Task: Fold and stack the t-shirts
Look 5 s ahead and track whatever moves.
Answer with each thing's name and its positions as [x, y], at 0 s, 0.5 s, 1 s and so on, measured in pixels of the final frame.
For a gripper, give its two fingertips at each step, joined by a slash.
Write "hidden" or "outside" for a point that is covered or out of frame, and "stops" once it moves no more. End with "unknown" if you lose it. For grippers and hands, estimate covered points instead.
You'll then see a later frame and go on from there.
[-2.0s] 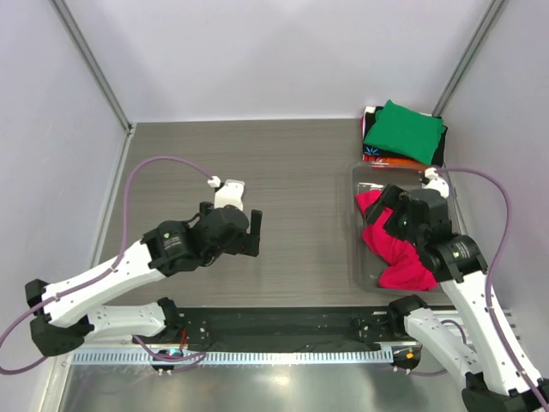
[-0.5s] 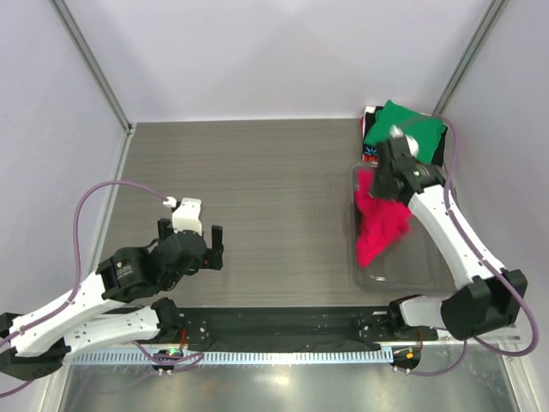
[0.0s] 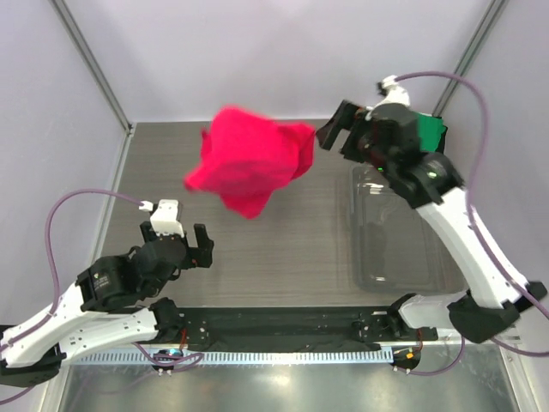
red t-shirt: [252, 160] [241, 238] [240, 241] [240, 241] [240, 241] [240, 241] [262, 234] [288, 230] [287, 232] [289, 232] [291, 227]
clear plastic bin: [409, 227] [409, 227] [445, 224] stops
robot's left gripper: [179, 239]/[213, 241] [180, 239]/[214, 241] [179, 239]/[213, 241] [172, 239]/[205, 239] [142, 243]/[170, 234] [141, 244]/[170, 234] [148, 242]/[180, 233] [217, 250]/[245, 252] [233, 263]/[256, 265] [242, 253]/[245, 253] [225, 199]/[225, 199]
robot's right gripper: [318, 133]/[350, 143] [317, 222]/[345, 230] [353, 227]/[379, 241] [280, 241]/[310, 239] [190, 295]/[213, 283] [210, 298]/[215, 295] [287, 256]/[287, 256] [340, 236]/[340, 236] [345, 234]/[345, 234] [346, 235]/[346, 235] [364, 200]/[364, 200]

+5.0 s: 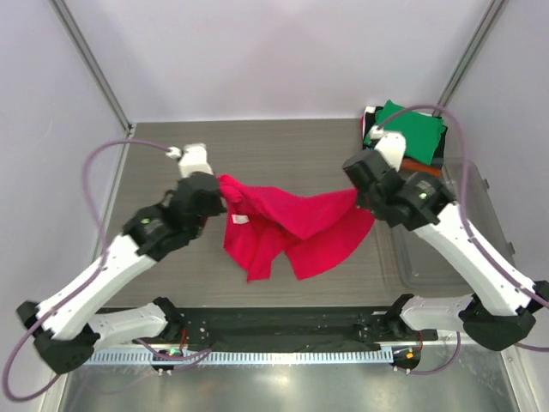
red t-shirt: [292, 227] [283, 236] [278, 243] [275, 245] [275, 245] [275, 244] [264, 238] [253, 232] [257, 234] [271, 238] [278, 240]
robot's left gripper: [218, 192]/[218, 192] [165, 207]/[178, 206] [187, 241]/[203, 240] [206, 243]/[221, 241] [210, 239]/[224, 235] [217, 241]/[217, 241] [206, 200]/[206, 200] [133, 156]/[133, 156] [112, 134]/[112, 134] [184, 159]/[195, 157] [181, 187]/[194, 182]
robot's right gripper: [367, 193]/[367, 193] [385, 183]/[385, 183] [364, 208]/[364, 208] [357, 216]/[357, 216] [357, 220]/[357, 220] [356, 220]/[356, 220] [359, 202]/[359, 202] [390, 184]/[390, 184] [414, 163]/[414, 163] [330, 171]/[358, 172] [313, 195]/[343, 197]

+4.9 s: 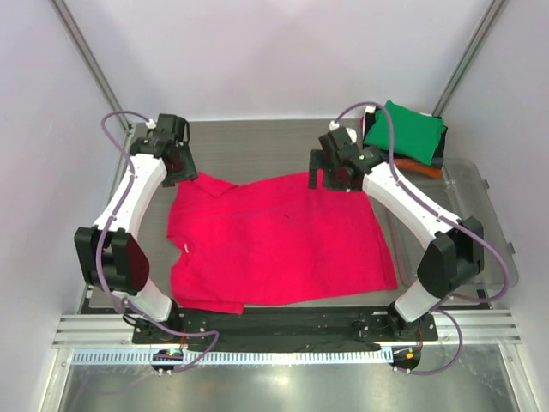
red t-shirt: [278, 240] [278, 240] [279, 240] [279, 239] [278, 237] [275, 227] [272, 204] [269, 185] stops
robot's left gripper: [177, 184]/[192, 180] [203, 195]/[214, 190] [208, 196]/[217, 190] [214, 182]/[214, 182] [220, 153]/[233, 144] [197, 206]/[212, 197] [197, 197]/[211, 189] [189, 174]/[204, 166] [181, 220]/[195, 212] [211, 252]/[223, 244] [221, 250]/[232, 245]
robot's right gripper: [315, 186]/[345, 188] [314, 216]/[343, 218] [322, 212]/[351, 214] [324, 218]/[354, 218] [323, 212]/[354, 213] [319, 219]/[348, 220] [312, 195]/[338, 196] [301, 163]/[325, 166] [306, 158]/[334, 165] [315, 221]/[343, 228] [318, 222]/[346, 230]

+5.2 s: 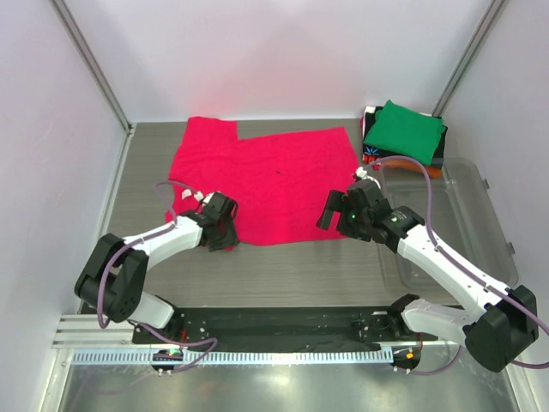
red t-shirt: [269, 185] [269, 185] [267, 187] [265, 191] [264, 191] [264, 191] [265, 194] [266, 197] [264, 190] [265, 183] [266, 181]
robot's left gripper: [223, 246]/[234, 243] [226, 243]/[226, 243] [199, 247]/[199, 247] [184, 262]/[184, 262] [180, 262]/[181, 262] [180, 261]/[180, 261] [179, 254]/[179, 254] [178, 245]/[178, 245] [171, 213]/[171, 213] [176, 175]/[176, 175] [175, 161]/[200, 159]
robot's right gripper: [318, 224]/[346, 231] [319, 226]/[347, 233] [322, 229]/[350, 238] [351, 243]/[377, 256] [359, 233]/[378, 244] [369, 230]/[373, 232] [368, 240]/[368, 240] [358, 255]/[358, 255] [357, 215]/[357, 215] [356, 192]/[356, 192] [343, 174]/[368, 184]

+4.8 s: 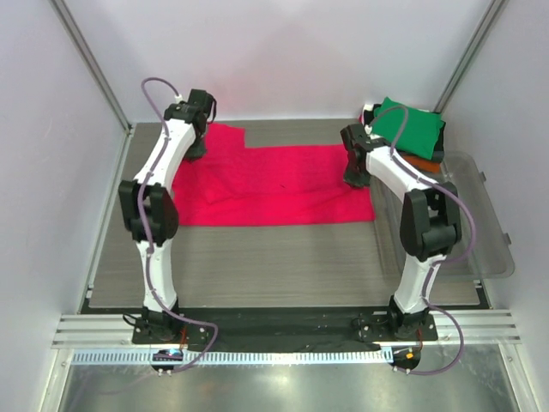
red t-shirt: [266, 181] [266, 181] [266, 181] [264, 182] [252, 185] [249, 187] [249, 187] [238, 175] [247, 208] stops
robot's left gripper: [185, 160]/[190, 160] [156, 194]/[181, 187] [161, 234]/[176, 215] [170, 225]/[175, 216] [153, 225]/[153, 224] [154, 231]/[154, 230] [156, 229]/[156, 229] [133, 187]/[133, 187] [145, 251]/[146, 248] [130, 220]/[147, 197] [157, 167]/[174, 155]
robot's right gripper: [354, 186]/[357, 187] [344, 187]/[370, 198] [345, 225]/[369, 236] [346, 212]/[364, 224] [345, 212]/[362, 223] [345, 216]/[360, 226] [350, 219]/[350, 219] [349, 179]/[349, 179] [356, 244]/[356, 244] [339, 238]/[362, 248] [333, 233]/[357, 240]

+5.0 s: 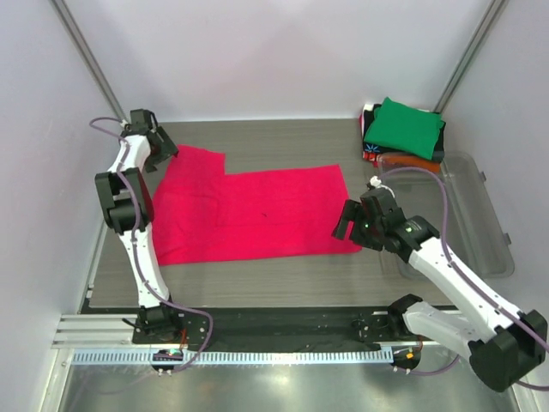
red t-shirt: [246, 212] [246, 212] [246, 212] [249, 213] [253, 216] [254, 216] [254, 216] [254, 216] [254, 219] [256, 222] [256, 222]
robot's left gripper: [158, 167]/[175, 155] [169, 152]/[184, 142] [181, 148]/[182, 148] [181, 167]/[181, 167] [186, 203]/[186, 203] [186, 202]/[186, 202] [187, 202]/[187, 202] [184, 187]/[184, 187] [167, 183]/[167, 183] [167, 200]/[167, 200] [170, 202]/[170, 202]
robot's right gripper: [334, 234]/[357, 241] [339, 243]/[363, 250] [342, 247]/[366, 254] [329, 214]/[355, 220] [326, 160]/[346, 166] [328, 164]/[342, 167] [334, 163]/[338, 164] [338, 166]/[338, 166] [347, 165]/[347, 165] [338, 178]/[356, 182] [331, 174]/[345, 177]

